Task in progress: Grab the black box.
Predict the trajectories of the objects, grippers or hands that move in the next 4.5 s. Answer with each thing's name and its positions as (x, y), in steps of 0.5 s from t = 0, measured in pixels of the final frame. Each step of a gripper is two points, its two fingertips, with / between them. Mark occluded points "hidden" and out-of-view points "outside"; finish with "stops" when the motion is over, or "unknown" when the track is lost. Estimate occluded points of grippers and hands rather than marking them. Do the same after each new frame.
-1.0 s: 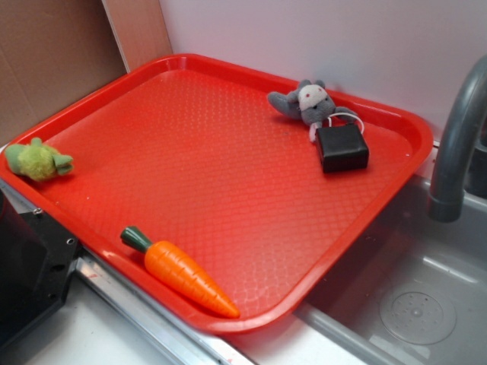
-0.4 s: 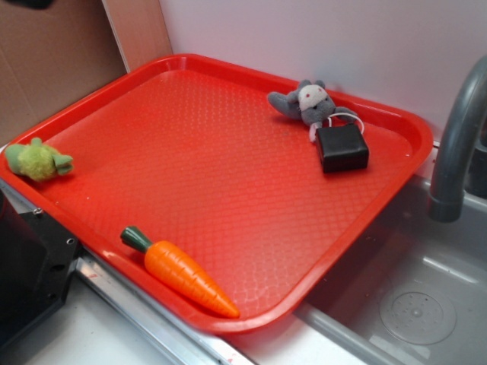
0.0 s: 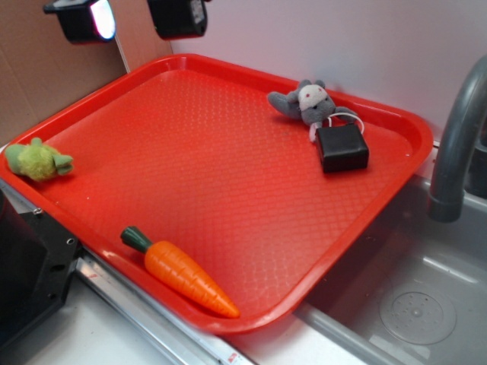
black box: (342, 148) (342, 148) (342, 148) (342, 148) (342, 148) (342, 148) (344, 148) (338, 144) (295, 151) (262, 90)
robot's right gripper: (114, 52)/(184, 45) (114, 52)/(184, 45) (115, 52)/(185, 45) (222, 100)/(291, 81) (249, 131)/(312, 119) (249, 129)/(311, 117) (324, 146)/(391, 144) (328, 157)/(395, 157) (265, 173)/(322, 171) (246, 122)/(294, 120)

